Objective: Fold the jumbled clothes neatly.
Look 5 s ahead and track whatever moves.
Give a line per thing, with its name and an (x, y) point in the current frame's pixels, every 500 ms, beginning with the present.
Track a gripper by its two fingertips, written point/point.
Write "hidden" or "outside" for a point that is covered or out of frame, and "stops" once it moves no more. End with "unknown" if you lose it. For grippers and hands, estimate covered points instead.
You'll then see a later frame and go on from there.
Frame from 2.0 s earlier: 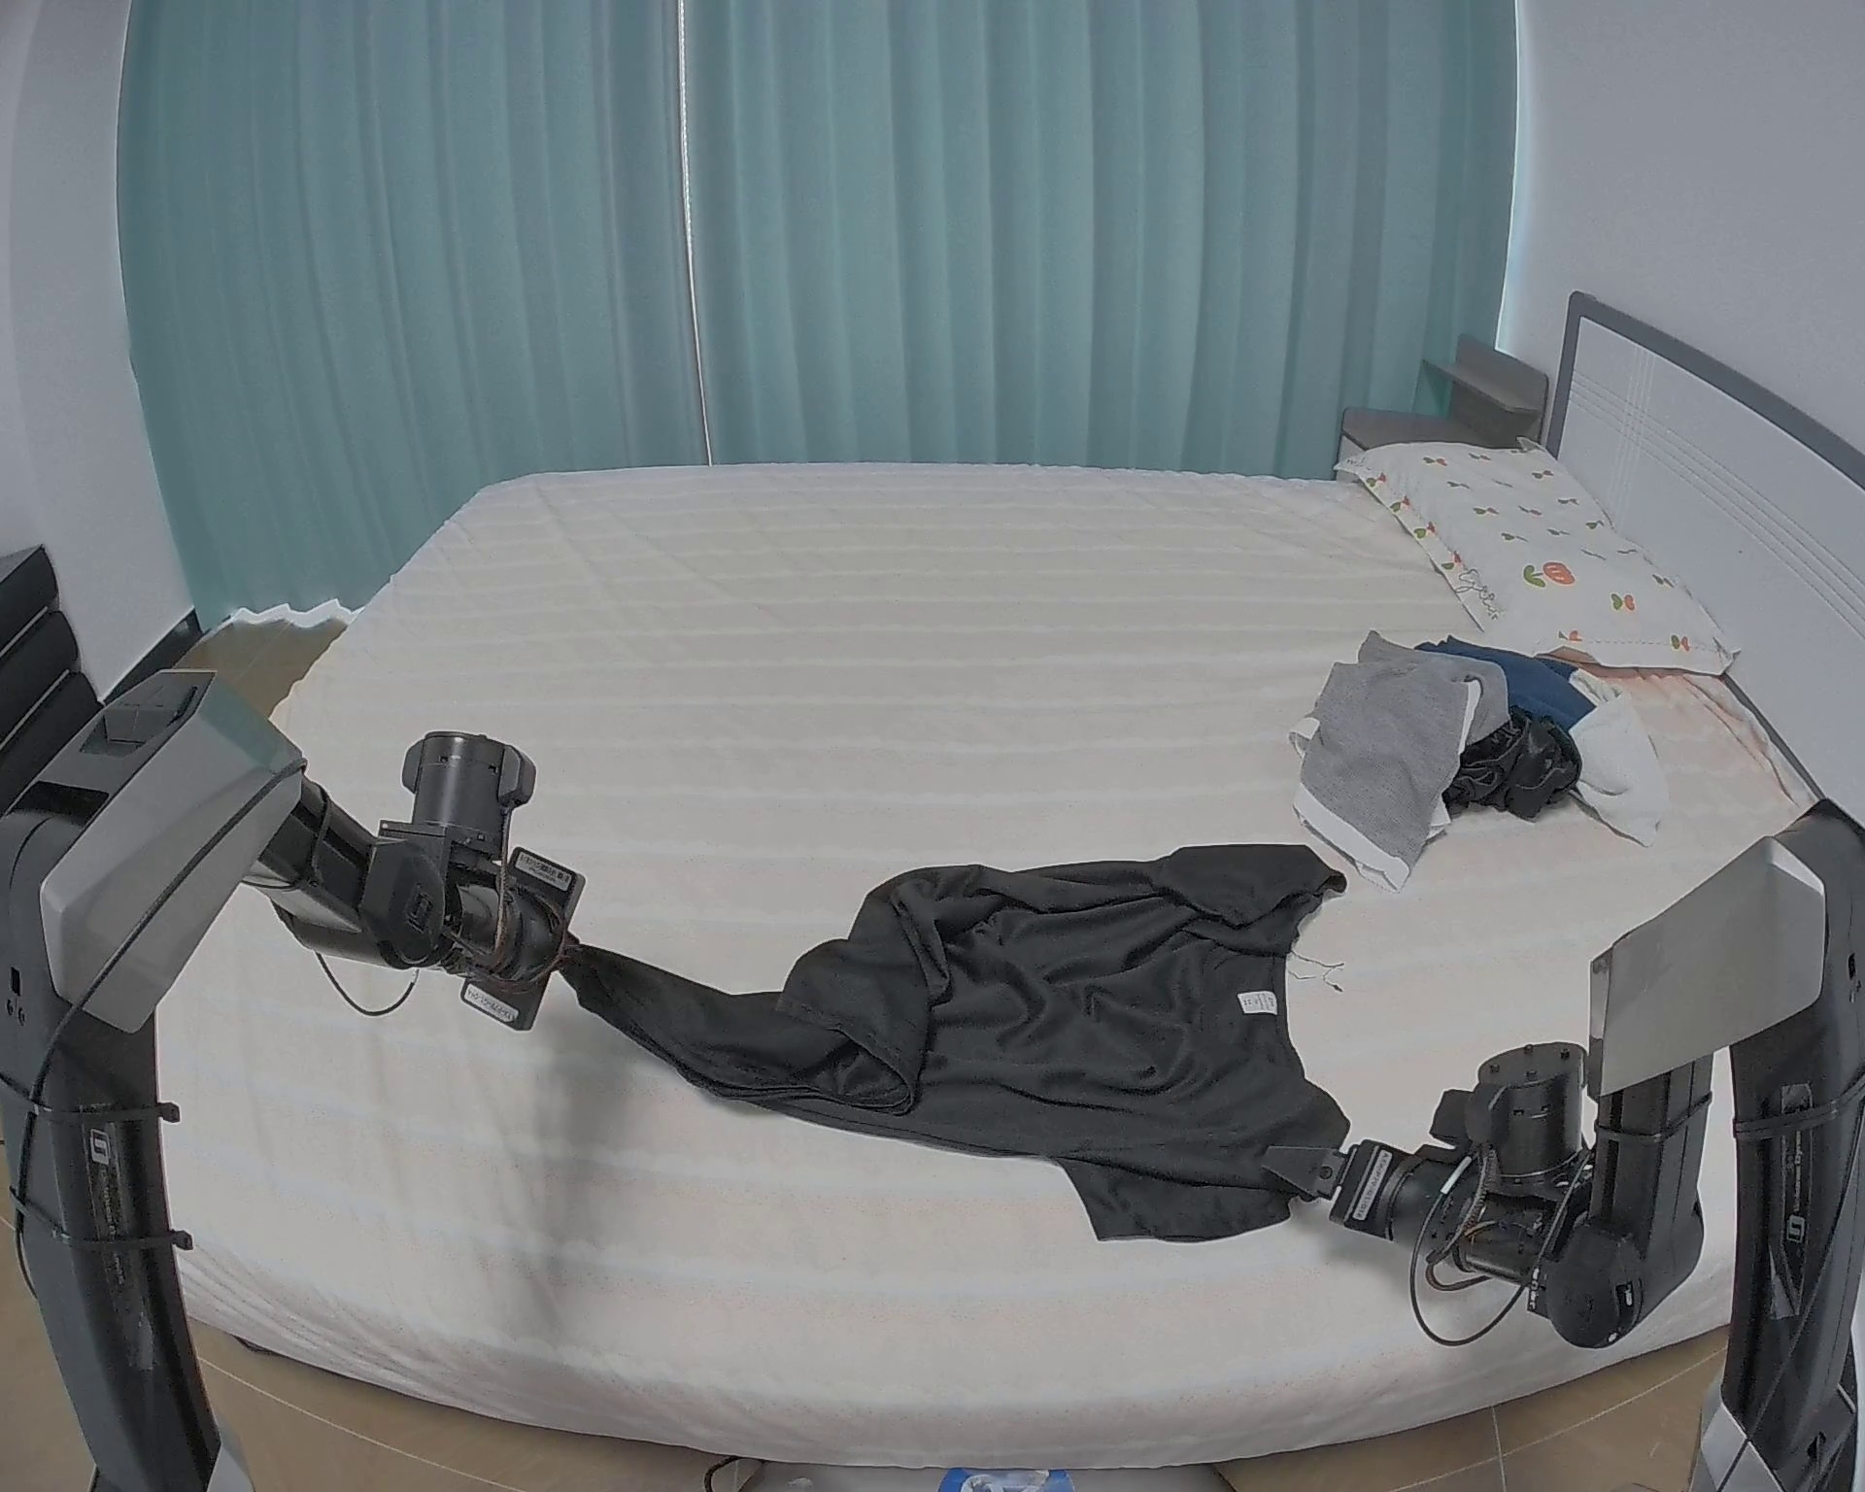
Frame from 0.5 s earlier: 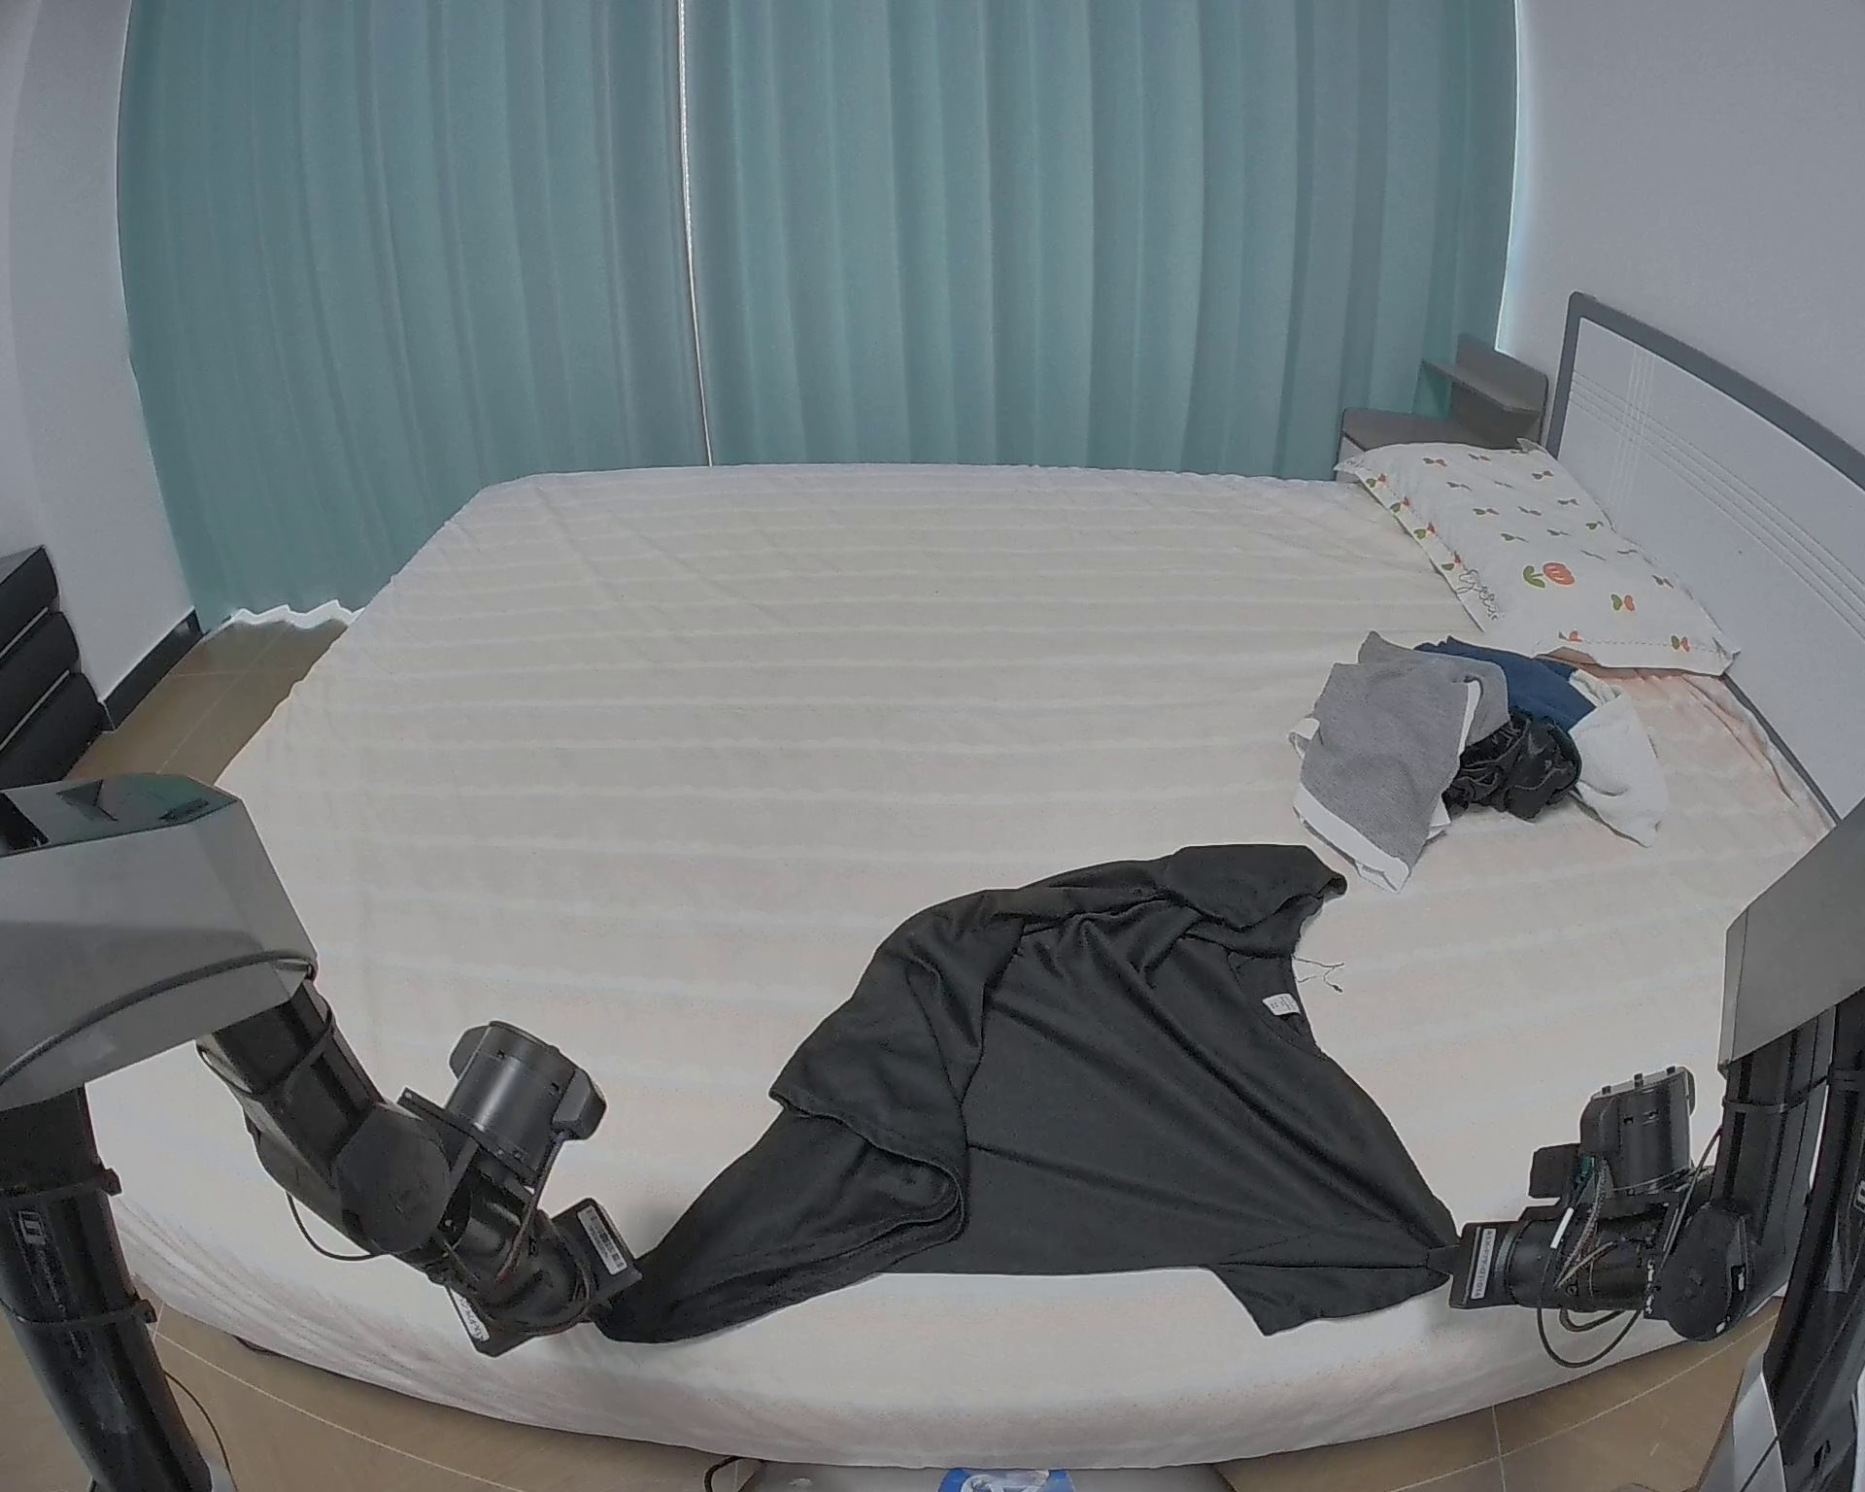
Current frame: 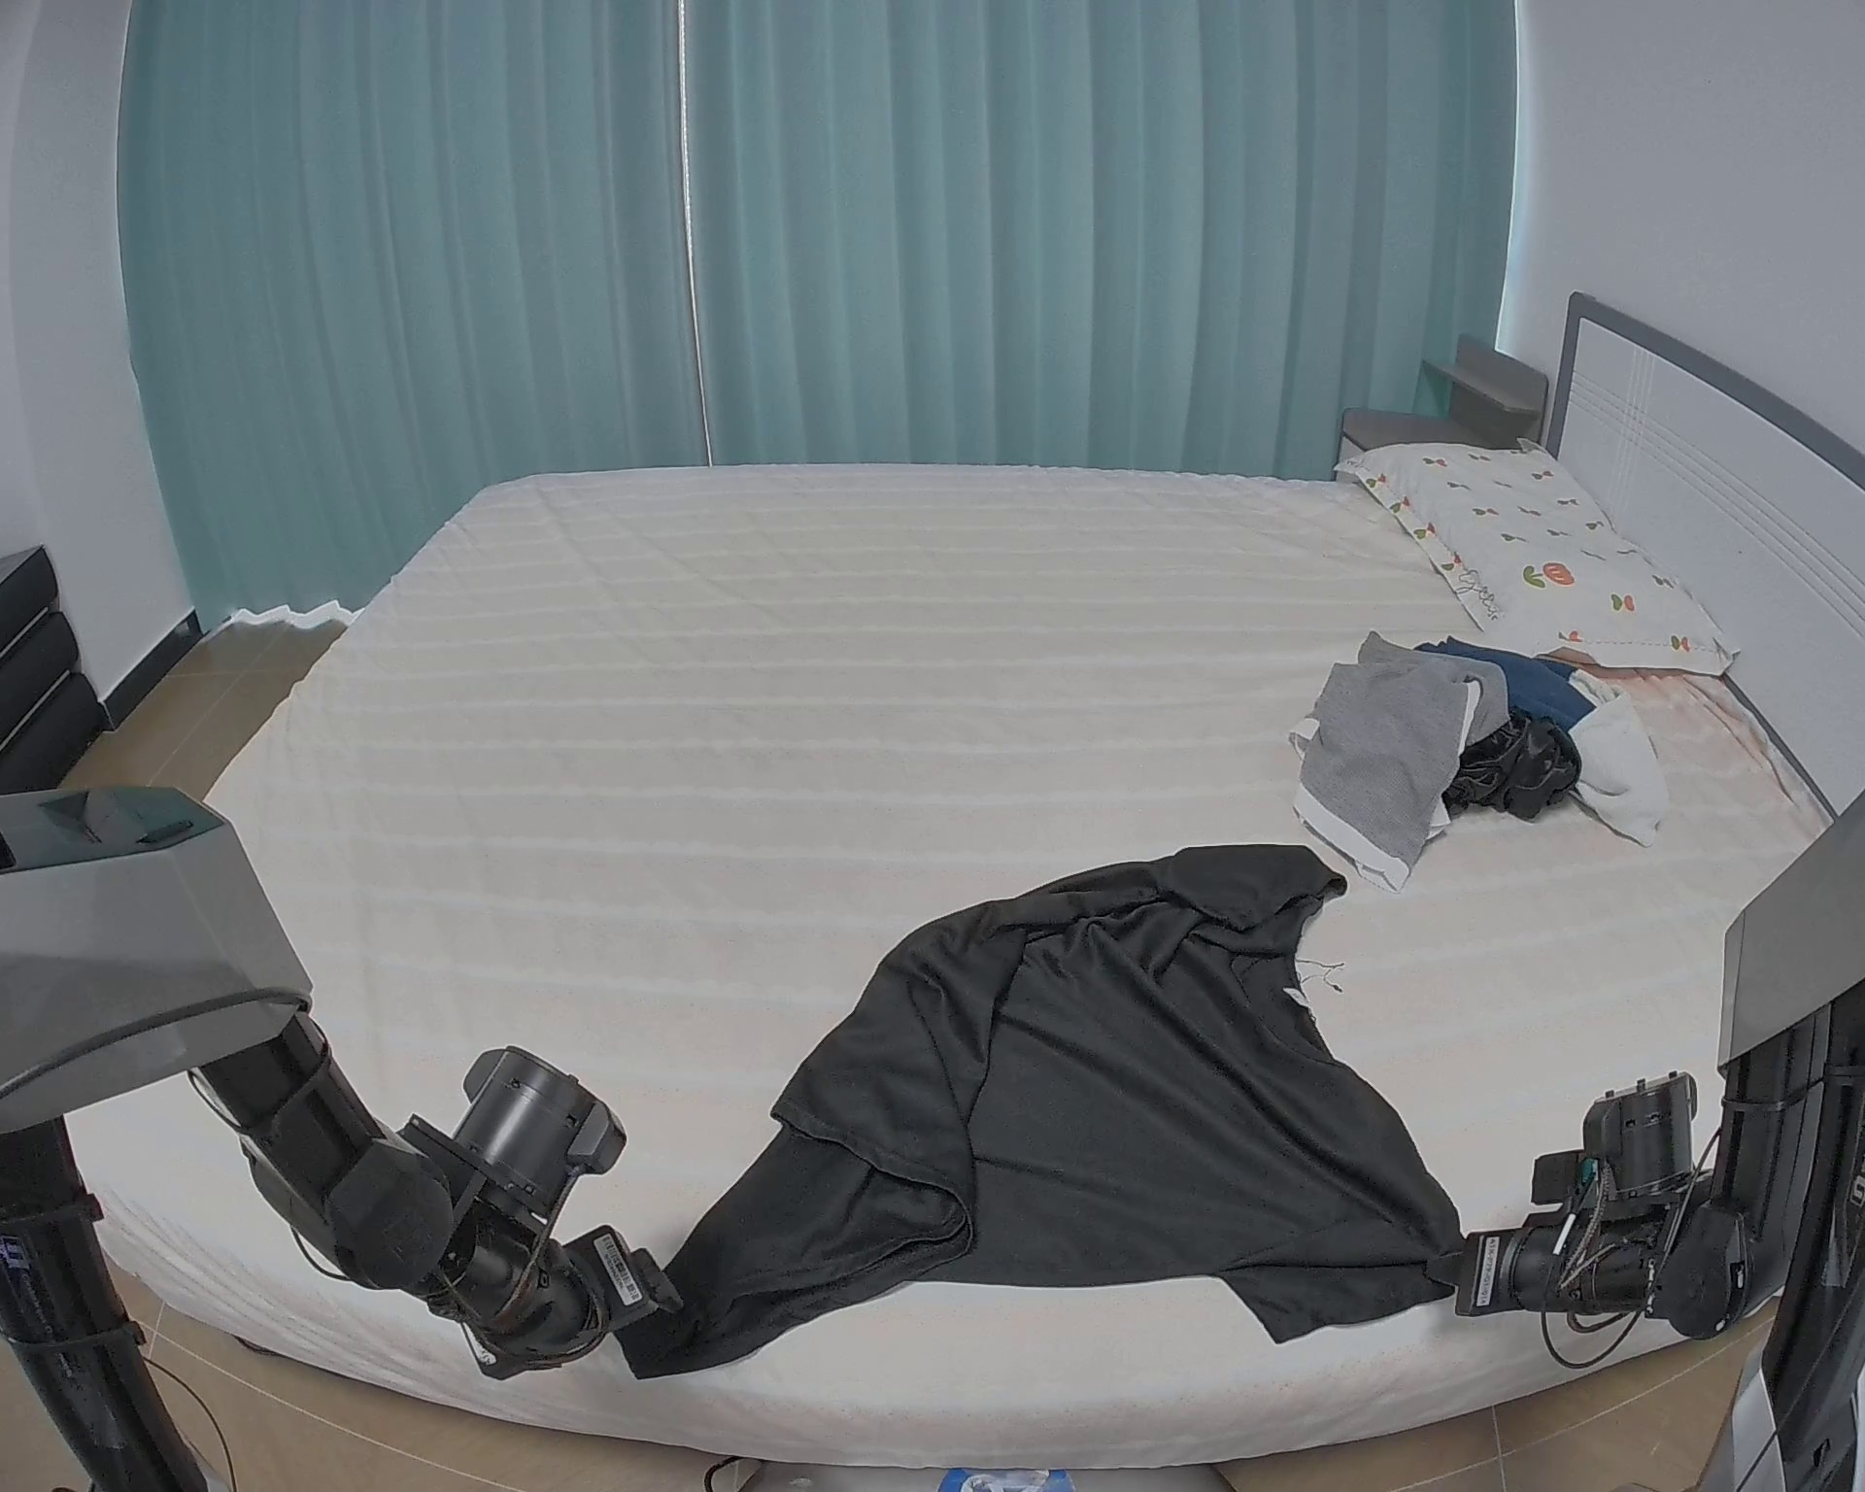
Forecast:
black T-shirt: (1069, 1116) (1069, 1116) (1069, 1116) (1069, 1116) (1069, 1116) (1048, 1102) (1009, 1081) (988, 1079) stops
robot's left gripper: (561, 1356)/(672, 1305) (579, 1179)/(689, 1090) (692, 1107)/(794, 1018) (743, 1118)/(850, 1038) (793, 1110)/(846, 1078) (764, 1003)/(770, 999) (631, 781)/(636, 777) (618, 825)/(633, 808) (587, 883)/(656, 795) (570, 981)/(644, 887) (549, 1145)/(636, 1051)
robot's right gripper: (1439, 1258)/(1459, 1256) (1404, 1196)/(1500, 1202) (1402, 1186)/(1496, 1199) (1391, 1190)/(1485, 1205) (1376, 1198)/(1472, 1211) (1366, 1214)/(1463, 1224) (1349, 1241)/(1448, 1247) (1336, 1262)/(1439, 1264) (1344, 1244)/(1444, 1256) (1374, 1203)/(1470, 1226) (1390, 1194)/(1486, 1223)

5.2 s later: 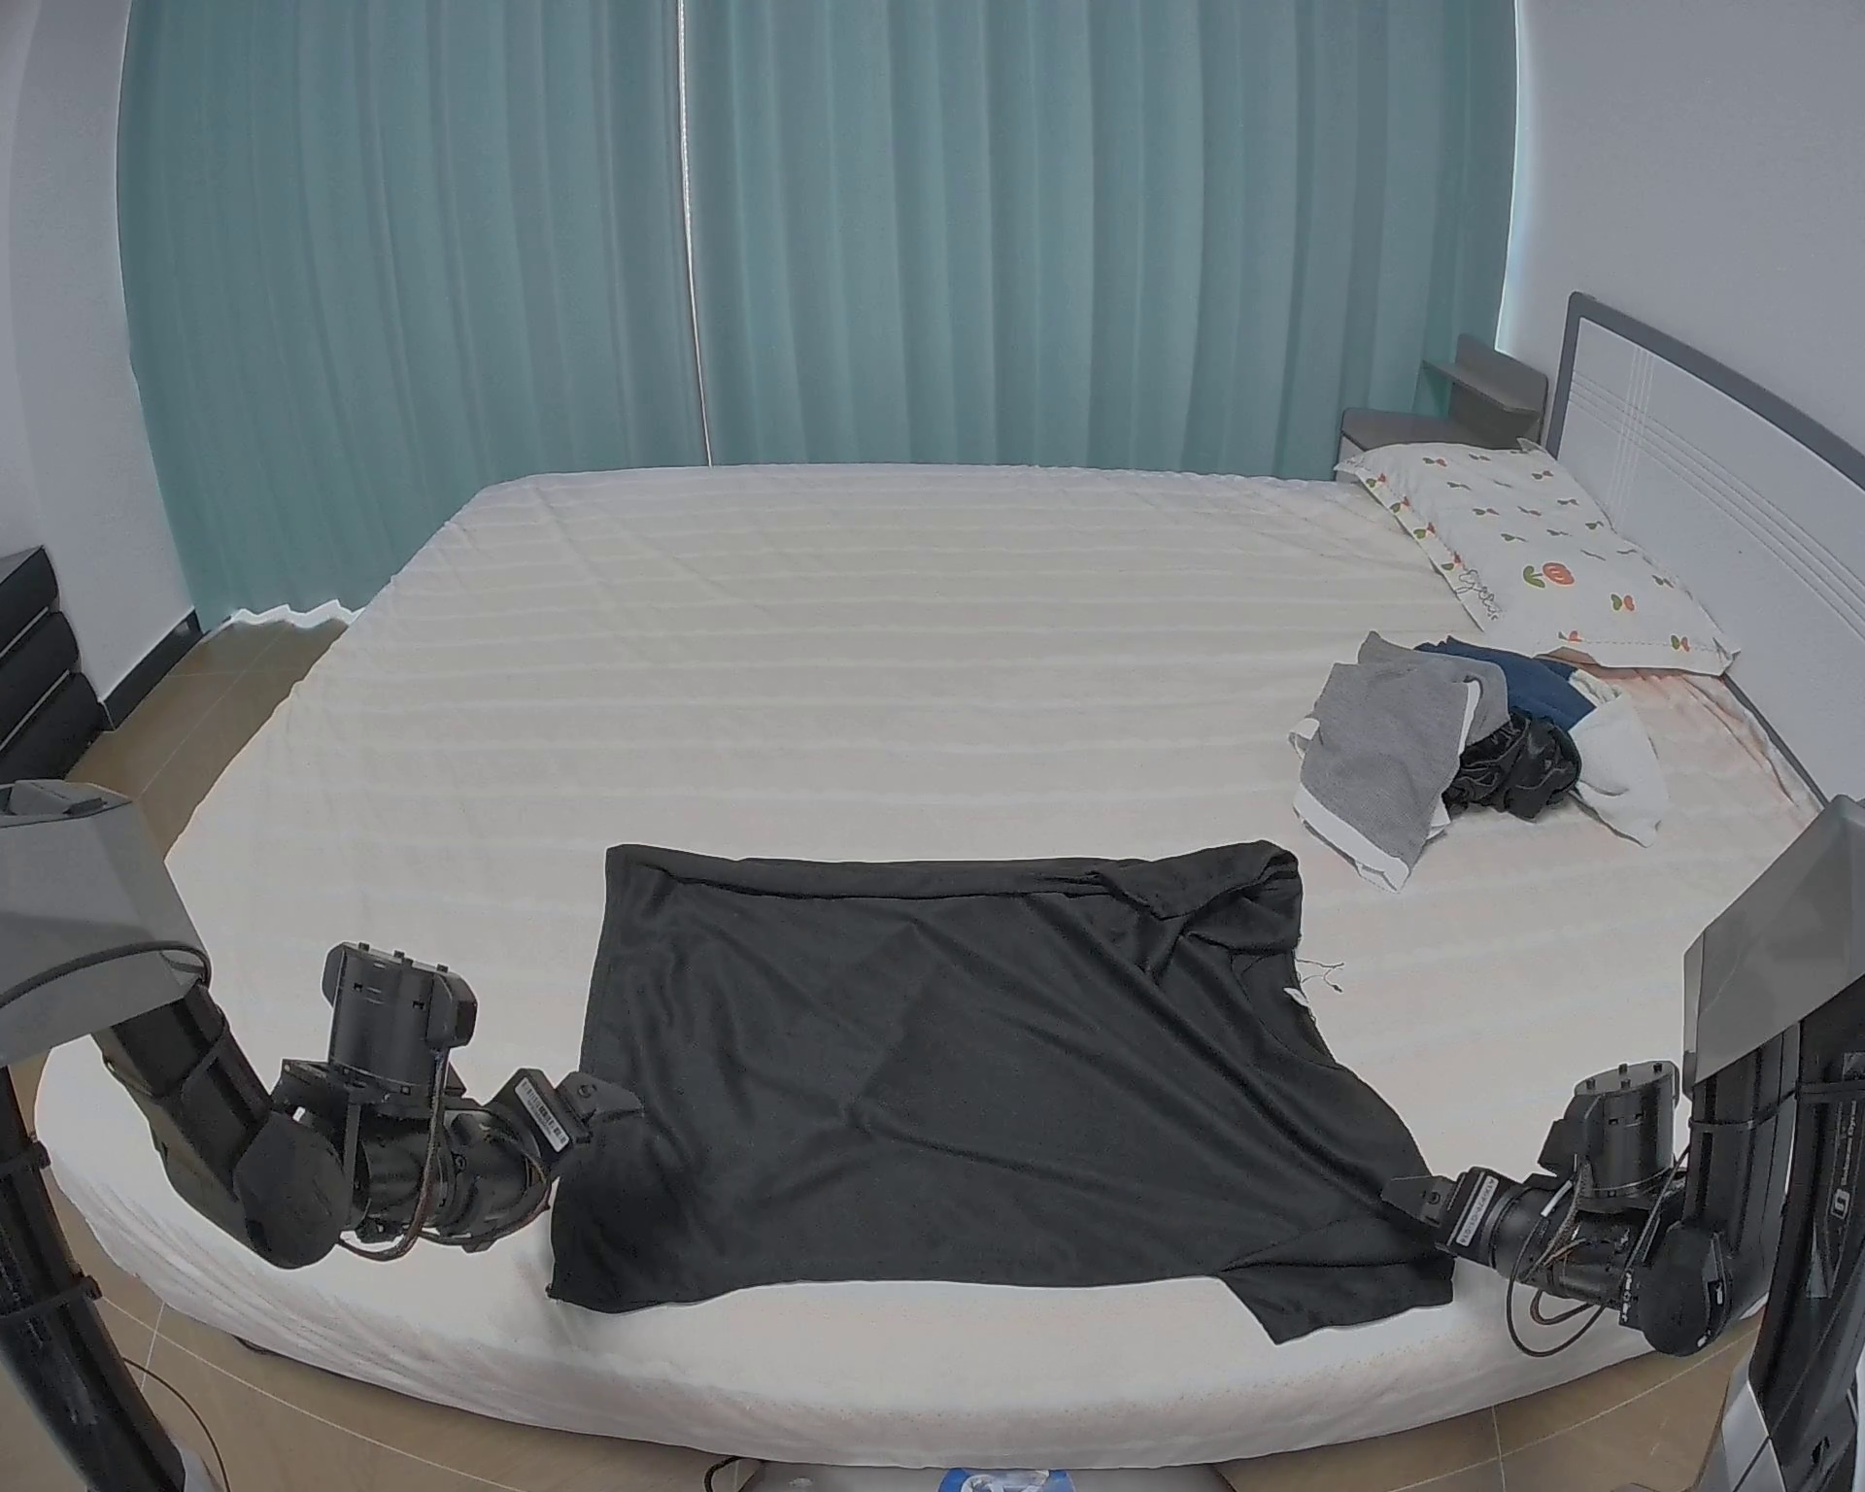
robot's left gripper: (546, 1194)/(636, 1104) (559, 1238)/(651, 1155) (553, 1258)/(648, 1179) (552, 1277)/(648, 1201) (550, 1276)/(650, 1206) (537, 1293)/(636, 1225) (521, 1310)/(622, 1243) (539, 1304)/(636, 1232) (531, 1280)/(625, 1205) (525, 1273)/(618, 1197) (543, 1278)/(640, 1207)
robot's right gripper: (1395, 1185)/(1486, 1224) (1410, 1157)/(1487, 1219) (1404, 1172)/(1477, 1241) (1398, 1179)/(1473, 1245) (1363, 1191)/(1451, 1248) (1389, 1162)/(1483, 1187) (1405, 1140)/(1494, 1169) (1401, 1143)/(1491, 1170) (1396, 1162)/(1489, 1185) (1380, 1173)/(1475, 1195) (1375, 1181)/(1468, 1203)

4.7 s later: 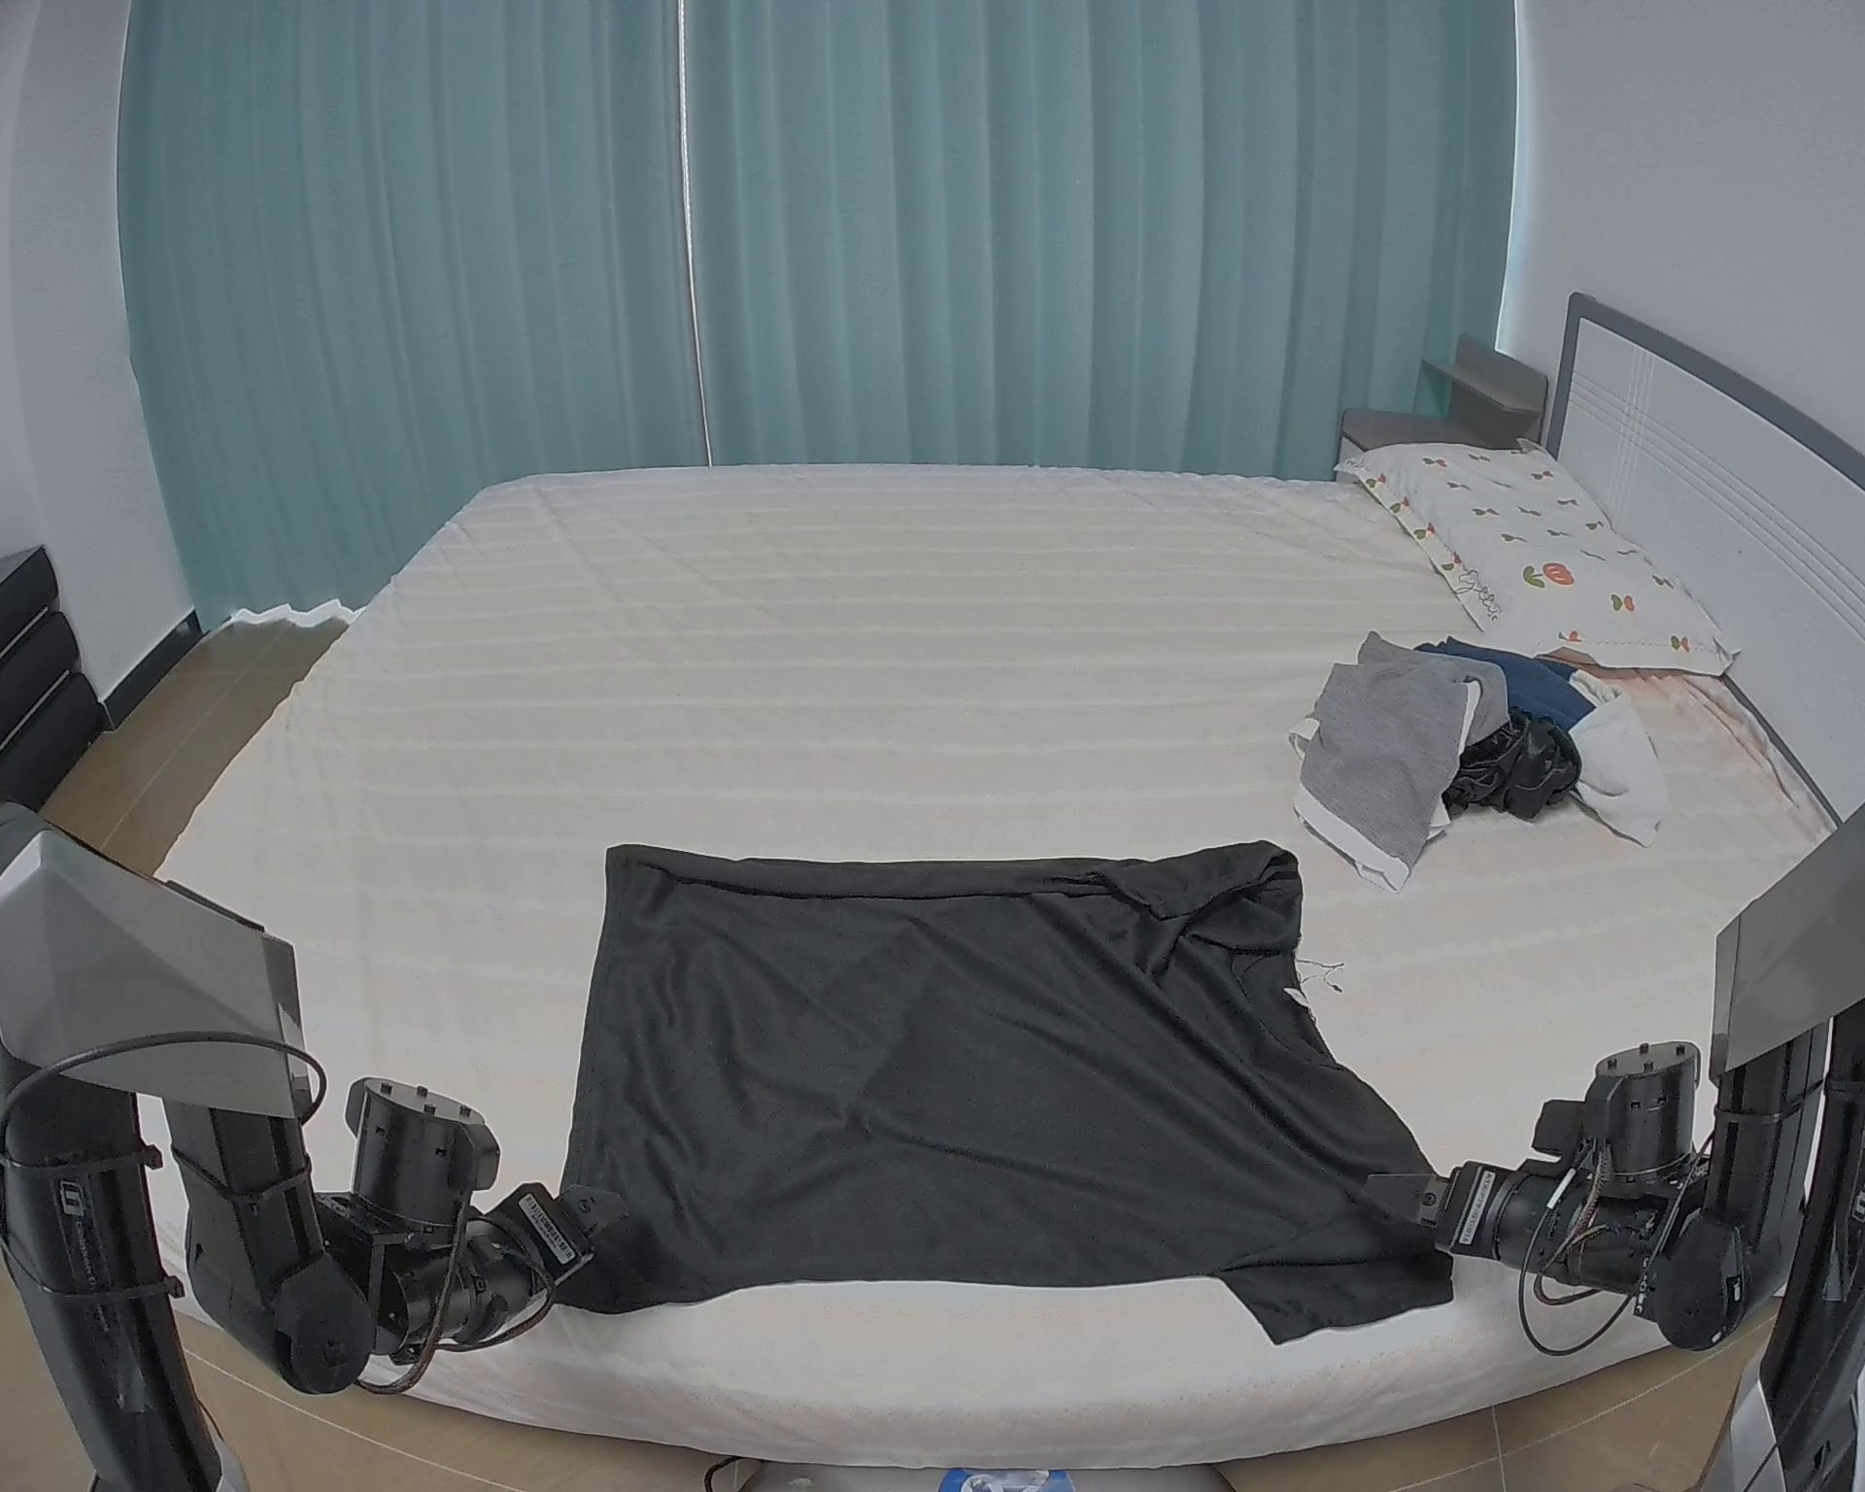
black T-shirt: (976, 1078) (976, 1078) (978, 1077) (979, 1075) (979, 1072) (979, 1069) (979, 1069) (979, 1069) (980, 1072) (981, 1091) (978, 1125)
robot's left gripper: (525, 1279)/(620, 1205) (553, 1276)/(636, 1218) (542, 1211)/(547, 1206) (523, 1189)/(527, 1185) (519, 1183)/(524, 1179) (525, 1181)/(530, 1176) (528, 1185)/(532, 1180) (526, 1188)/(530, 1183) (525, 1193)/(529, 1188) (507, 1232)/(512, 1228) (492, 1298)/(498, 1296)
robot's right gripper: (1376, 1175)/(1470, 1197) (1375, 1182)/(1468, 1206) (1390, 1187)/(1481, 1215) (1378, 1163)/(1452, 1187) (1388, 1101)/(1394, 1103) (1362, 1063)/(1379, 1069) (1377, 1101)/(1461, 1132) (1347, 1197)/(1437, 1214) (1390, 1246)/(1395, 1247) (1424, 1306)/(1429, 1306) (1434, 1346)/(1440, 1345)

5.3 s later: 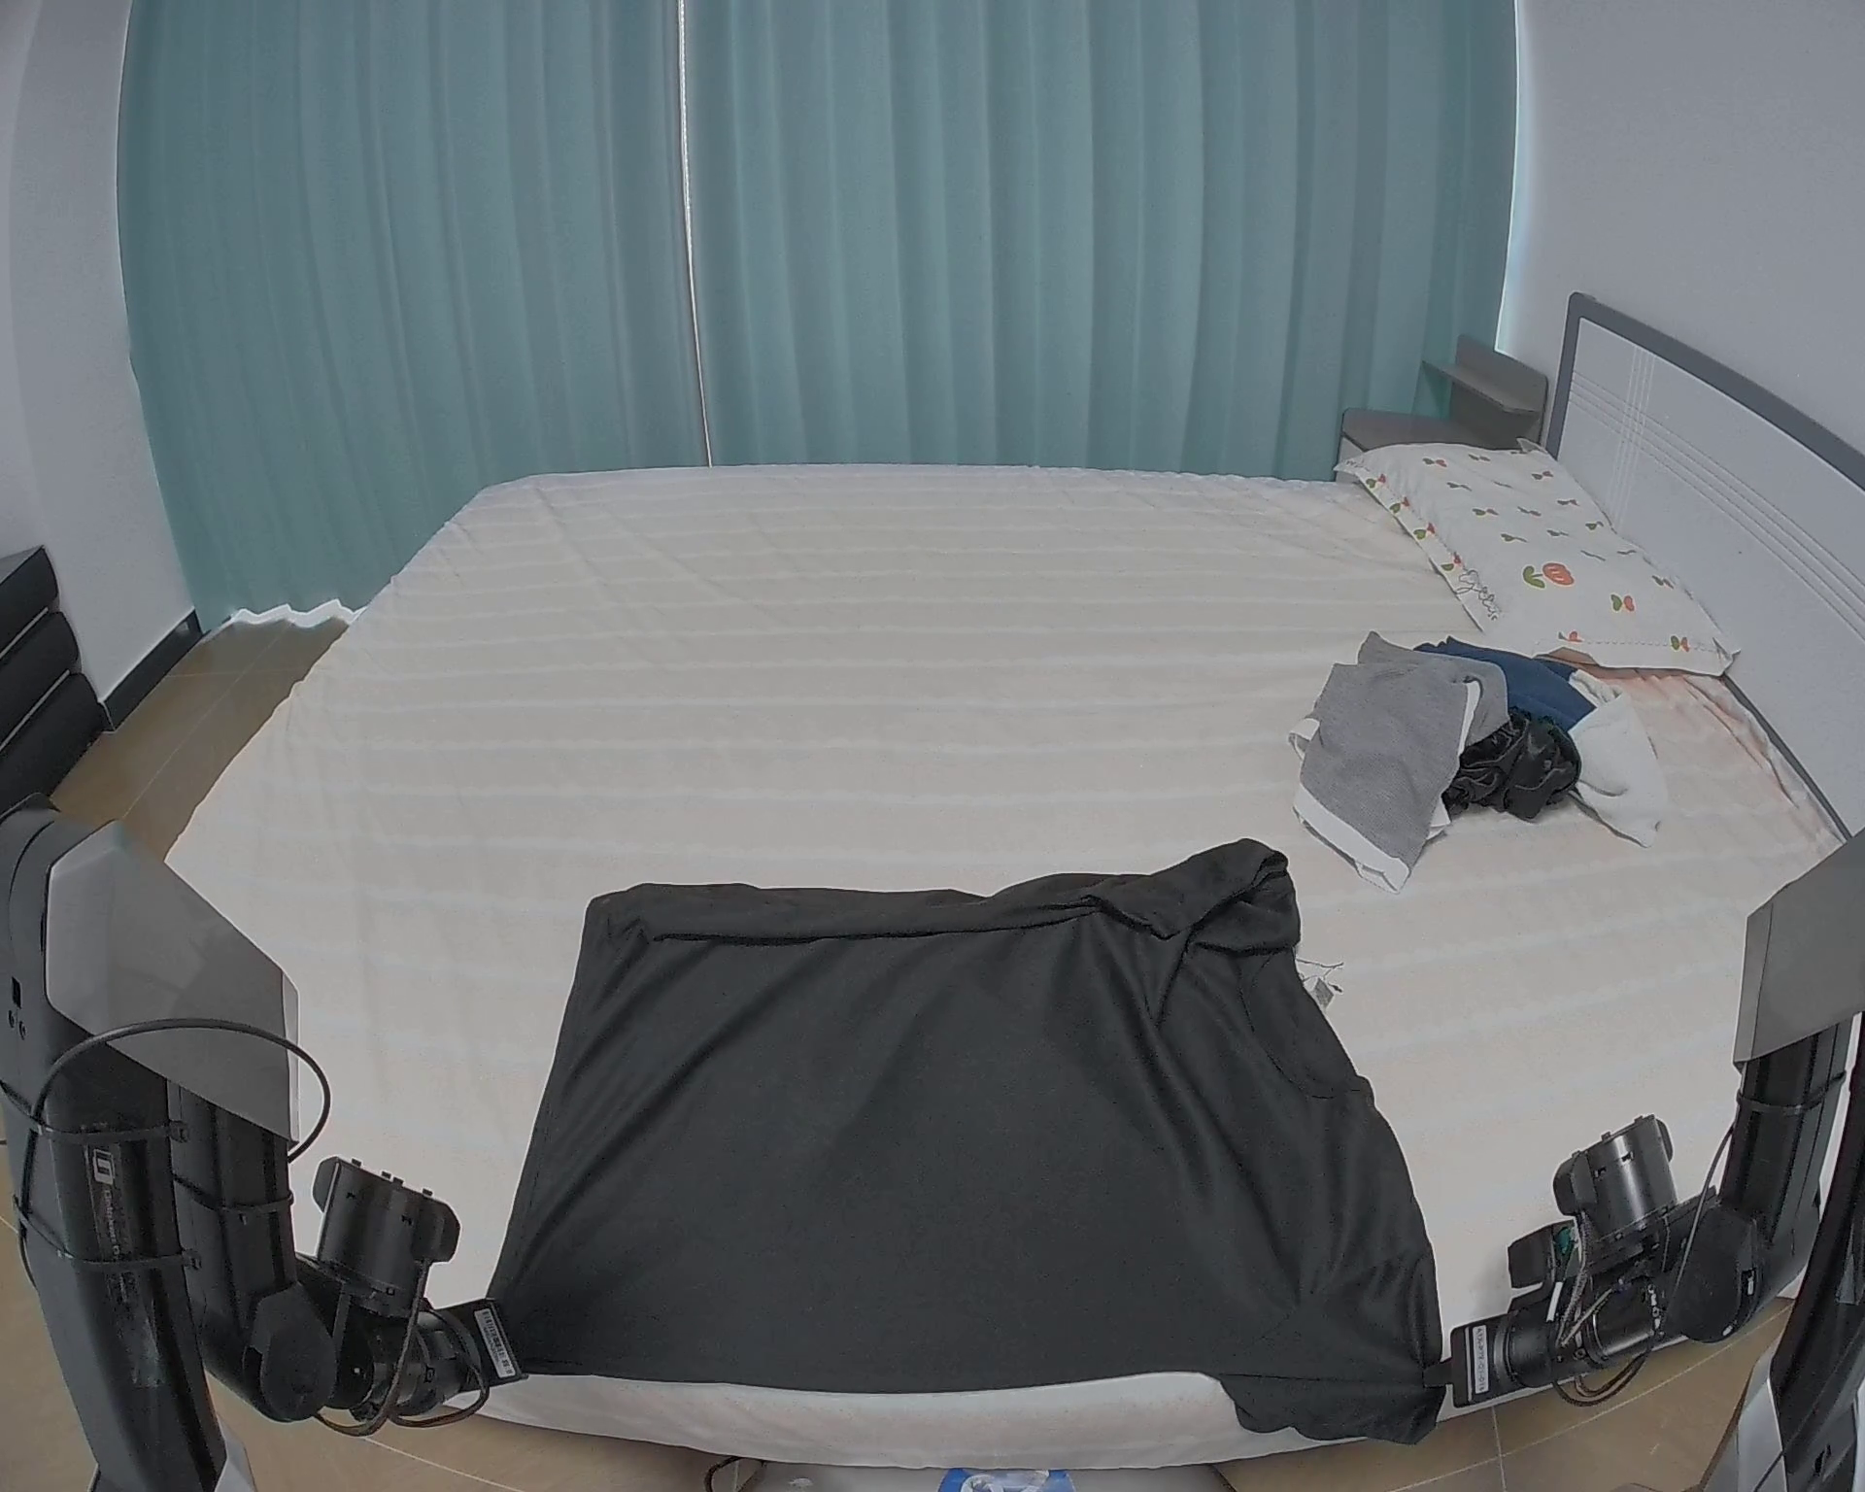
robot's left gripper: (479, 1352)/(485, 1350) (466, 1369)/(490, 1365) (431, 1334)/(542, 1297) (450, 1284)/(536, 1212) (469, 1267)/(545, 1184) (473, 1270)/(550, 1188) (474, 1271)/(551, 1189) (474, 1271)/(551, 1189) (474, 1270)/(551, 1189) (487, 1263)/(570, 1188) (472, 1251)/(549, 1171)
robot's right gripper: (1436, 1369)/(1442, 1368) (1419, 1382)/(1439, 1376) (1403, 1234)/(1500, 1234) (1367, 1059)/(1450, 1101) (1296, 959)/(1383, 1009) (1316, 981)/(1330, 988) (1336, 965)/(1342, 967) (1365, 959)/(1371, 960) (1334, 932)/(1436, 955) (1256, 886)/(1346, 949) (1248, 886)/(1336, 952)

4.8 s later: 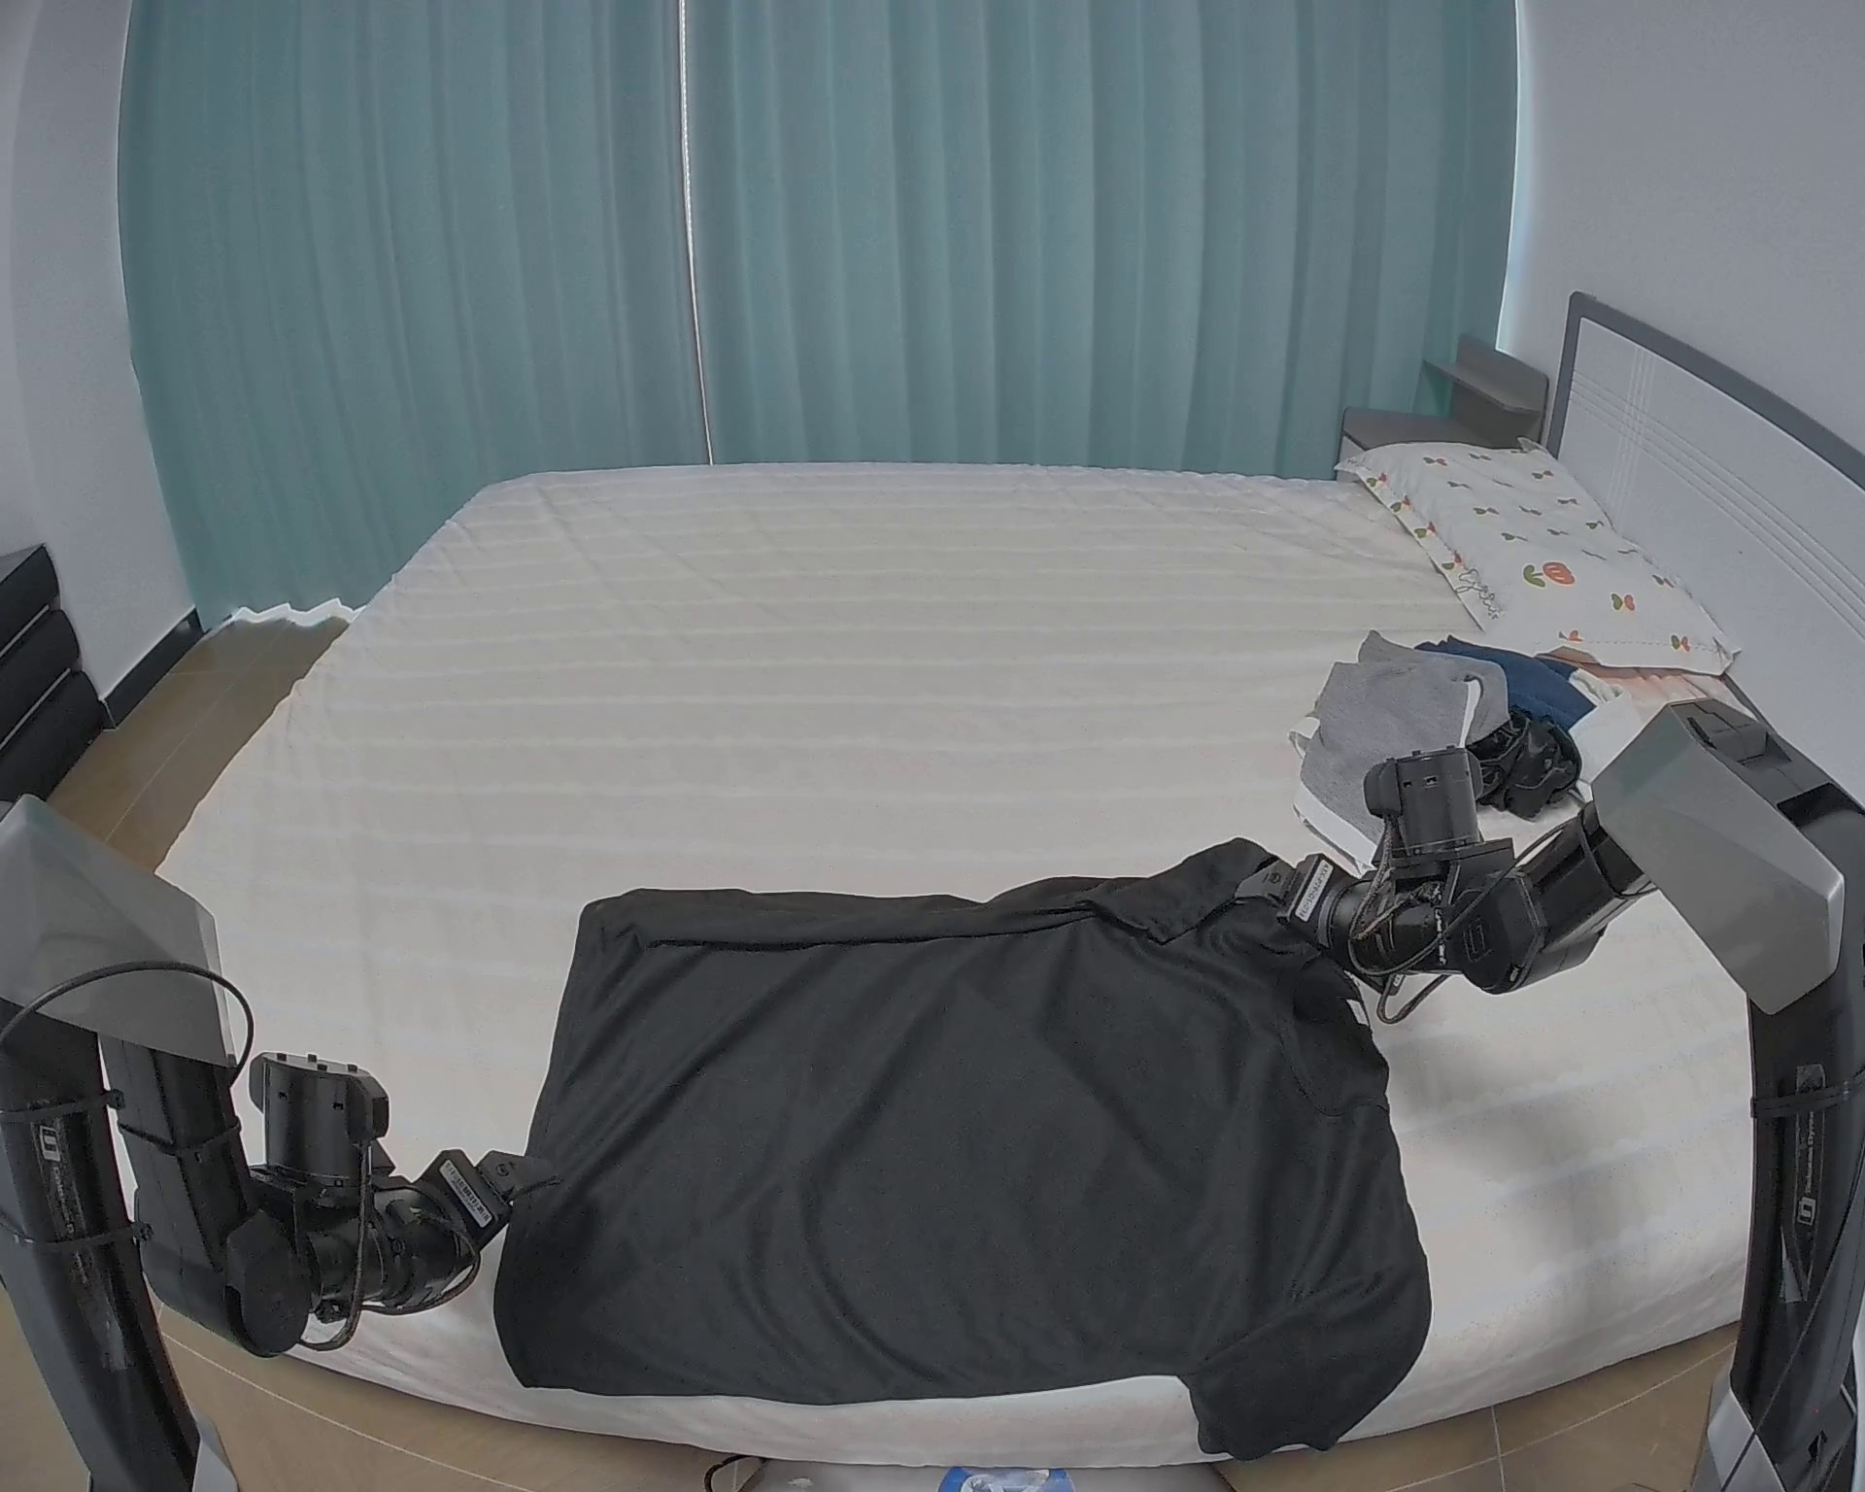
black T-shirt: (976, 1151) (983, 1170) (991, 1188) (997, 1202) (999, 1193) stops
robot's left gripper: (474, 1252)/(551, 1172) (470, 1243)/(545, 1160) (477, 1243)/(551, 1160) (479, 1246)/(553, 1163) (479, 1247)/(553, 1163) (481, 1244)/(553, 1158) (481, 1243)/(553, 1157) (480, 1243)/(552, 1157) (481, 1243)/(553, 1156) (482, 1230)/(550, 1140) (491, 1083)/(551, 977)
robot's right gripper: (1248, 886)/(1337, 950) (1245, 882)/(1333, 949) (1222, 883)/(1308, 949) (1180, 877)/(1265, 940) (1160, 788)/(1240, 853) (1163, 748)/(1238, 812) (1126, 829)/(1215, 878) (1154, 838)/(1170, 846) (1157, 787)/(1161, 790) (1179, 804)/(1266, 851) (1233, 817)/(1321, 859)

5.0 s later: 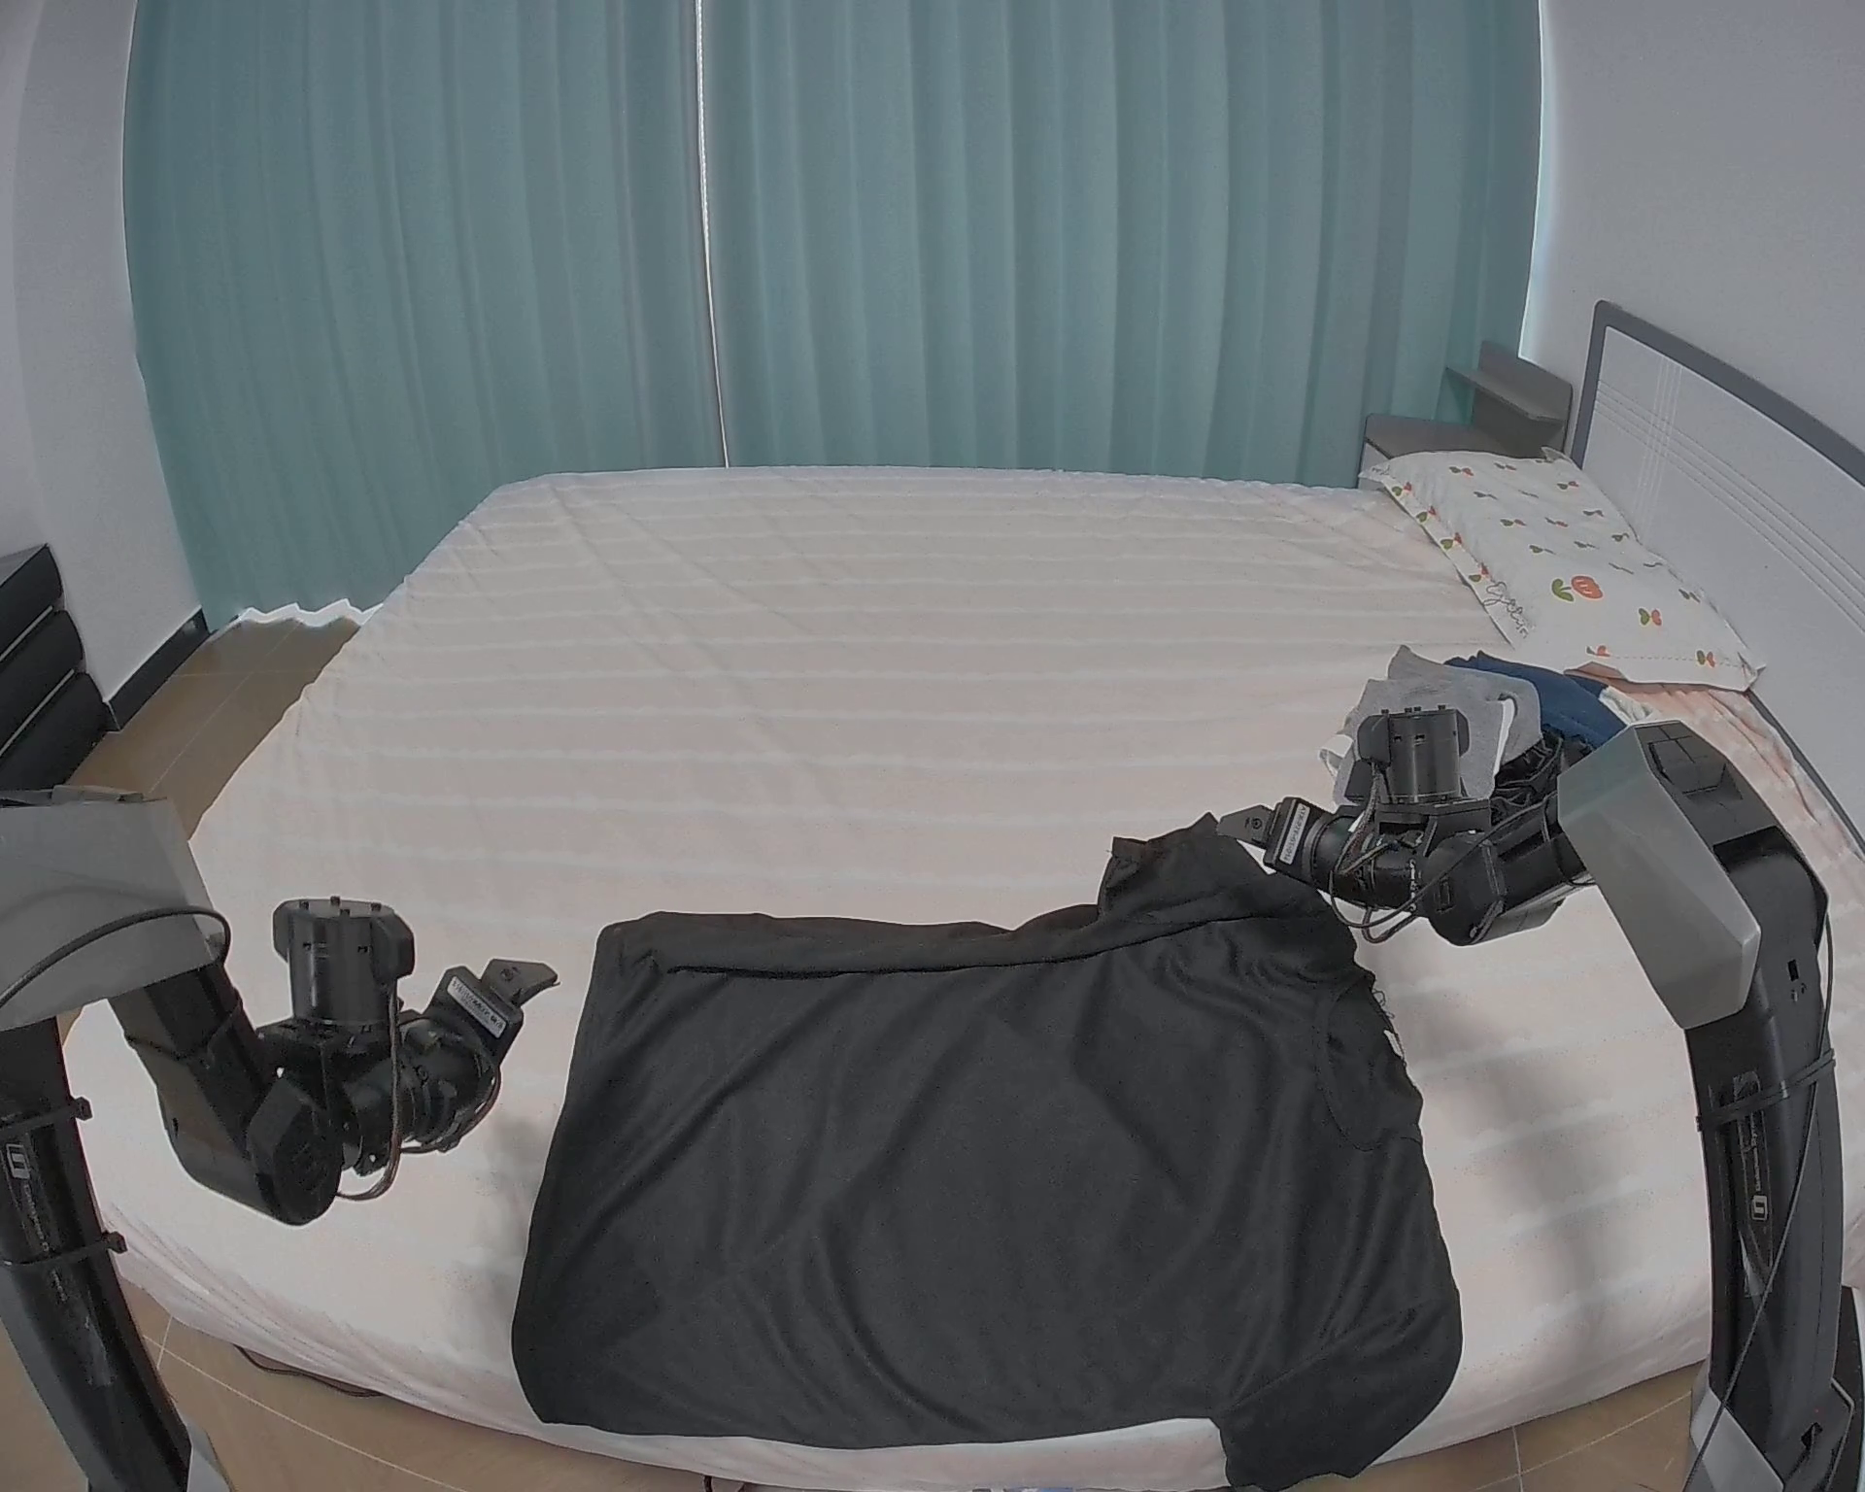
robot's left gripper: (491, 1083)/(551, 977) (567, 918)/(631, 815) (594, 919)/(655, 828) (587, 938)/(652, 855) (618, 919)/(622, 914) (610, 921)/(614, 916) (610, 924)/(614, 920) (608, 924)/(612, 919) (598, 890)/(602, 886) (596, 863)/(599, 859) (596, 883)/(600, 879)
robot's right gripper: (1233, 817)/(1321, 859) (1237, 837)/(1327, 877) (1233, 838)/(1324, 877) (1256, 828)/(1344, 866) (1241, 820)/(1327, 857) (1229, 838)/(1314, 874) (1241, 842)/(1321, 889) (1275, 861)/(1287, 869) (1286, 796)/(1291, 800) (1290, 763)/(1294, 766) (1280, 800)/(1285, 803)

